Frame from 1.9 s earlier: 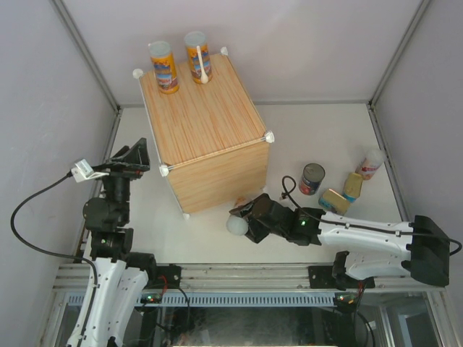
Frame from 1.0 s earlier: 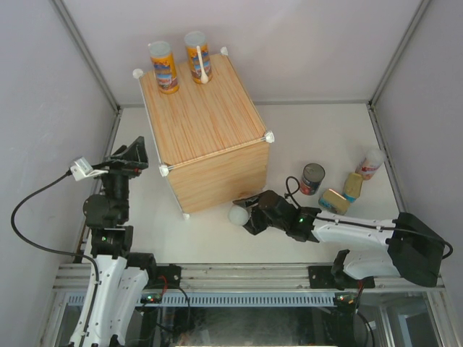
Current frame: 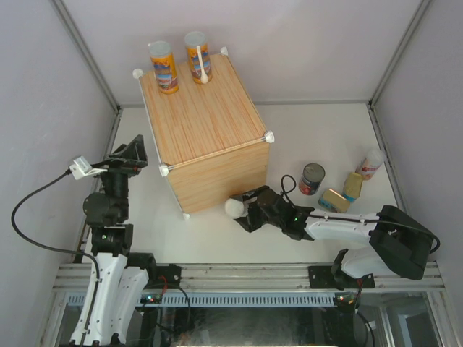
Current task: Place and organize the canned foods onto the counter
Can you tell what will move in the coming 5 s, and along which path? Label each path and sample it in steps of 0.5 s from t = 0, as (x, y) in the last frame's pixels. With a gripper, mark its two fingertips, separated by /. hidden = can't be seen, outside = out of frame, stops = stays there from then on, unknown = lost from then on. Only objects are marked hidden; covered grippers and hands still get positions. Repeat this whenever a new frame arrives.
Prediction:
white can with red label: (241, 202) (243, 199) (246, 197) (246, 197) (247, 197) hidden hidden hidden hidden hidden (248, 218)
robot's right gripper: (232, 197)/(235, 217) (231, 189)/(234, 211) (228, 180)/(231, 202) (222, 202)/(240, 210) (240, 208)/(267, 206) (240, 203)/(266, 197) (235, 200)/(260, 194) (236, 202)/(256, 197) (238, 200)/(254, 197) (237, 206)/(253, 202) (240, 221)/(256, 216)

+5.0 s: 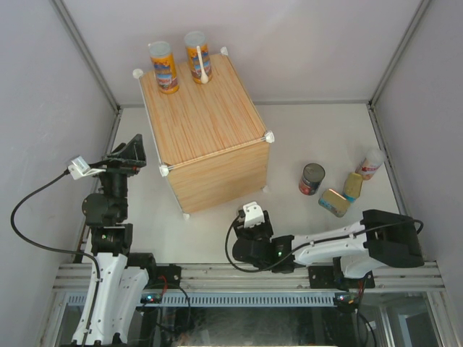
white can with red label: (248, 218) (248, 224) (241, 223) (227, 199) (210, 166) (193, 135) (176, 105) (171, 92) stops
robot's right gripper: (241, 223)/(256, 217) (242, 232)/(258, 224) (234, 232)/(251, 221) (219, 207)/(240, 194) (196, 154)/(218, 140) (175, 121)/(193, 109) (169, 105)/(186, 95) (165, 93)/(181, 85) (163, 91)/(180, 83) (158, 94)/(185, 81) (163, 96)/(193, 83)

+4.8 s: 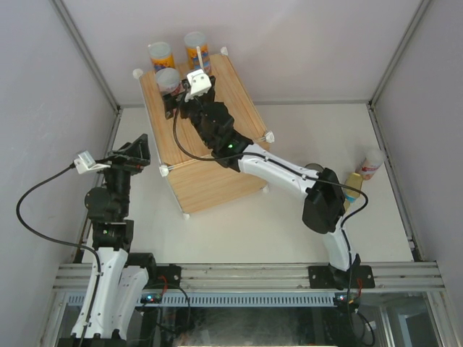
robot's right gripper: (161, 93)/(190, 81) (177, 113)/(209, 99) (274, 118)/(307, 120) (346, 145)/(371, 163) (367, 164)/(386, 186) (367, 159)/(384, 180) (370, 151)/(385, 171) (367, 148)/(383, 168) (369, 145)/(385, 164) (370, 148)/(381, 160) (353, 140)/(367, 152)

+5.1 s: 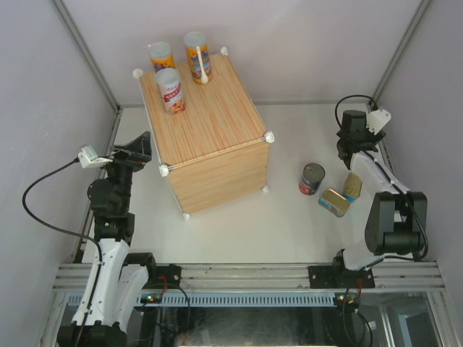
white can with red label: hidden hidden (273, 75) hidden hidden (206, 83) stops
robot's right gripper: (352, 132)/(366, 144) (329, 109)/(348, 117) (286, 71)/(310, 73) (215, 68)/(239, 62) (200, 68)/(223, 60) (199, 83)/(219, 76) (200, 85)/(221, 78) (201, 81)/(221, 74) (195, 79)/(218, 72) (195, 85)/(219, 78) (200, 94)/(225, 86)

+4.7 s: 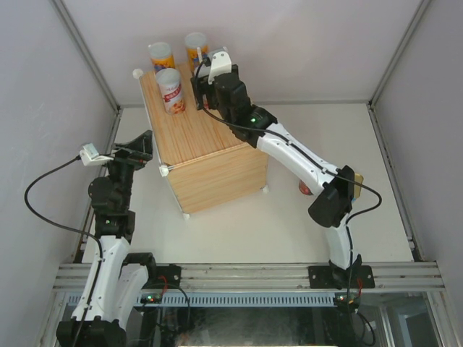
robot's right gripper: (197, 91)/(221, 83) (206, 94)/(224, 88) (213, 93)/(218, 91) (211, 93)/(216, 91) (217, 107)/(225, 104) (255, 127)/(279, 123) (289, 161)/(316, 164) (326, 168)/(343, 186) (339, 172)/(351, 194) (320, 167)/(339, 185) (304, 173)/(328, 184)

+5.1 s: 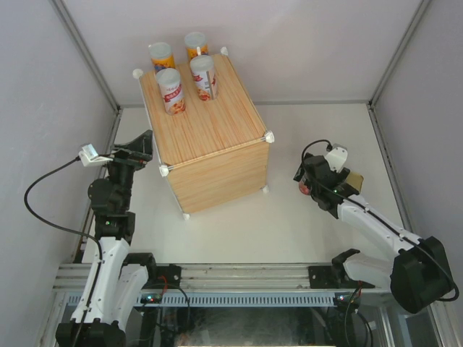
dark tomato can with metal lid: (312, 179) (312, 179) (312, 179) (311, 179) (310, 178) (310, 171) (310, 151) (301, 120) hidden hidden (184, 126)
robot's right gripper: (302, 172)/(327, 182) (301, 173)/(326, 182) (300, 172)/(324, 179) (302, 173)/(322, 178) (300, 174)/(320, 179) (300, 172)/(322, 176) (302, 151)/(327, 154) (290, 117)/(320, 117) (234, 97)/(263, 91) (177, 120)/(201, 107) (165, 124)/(188, 111)

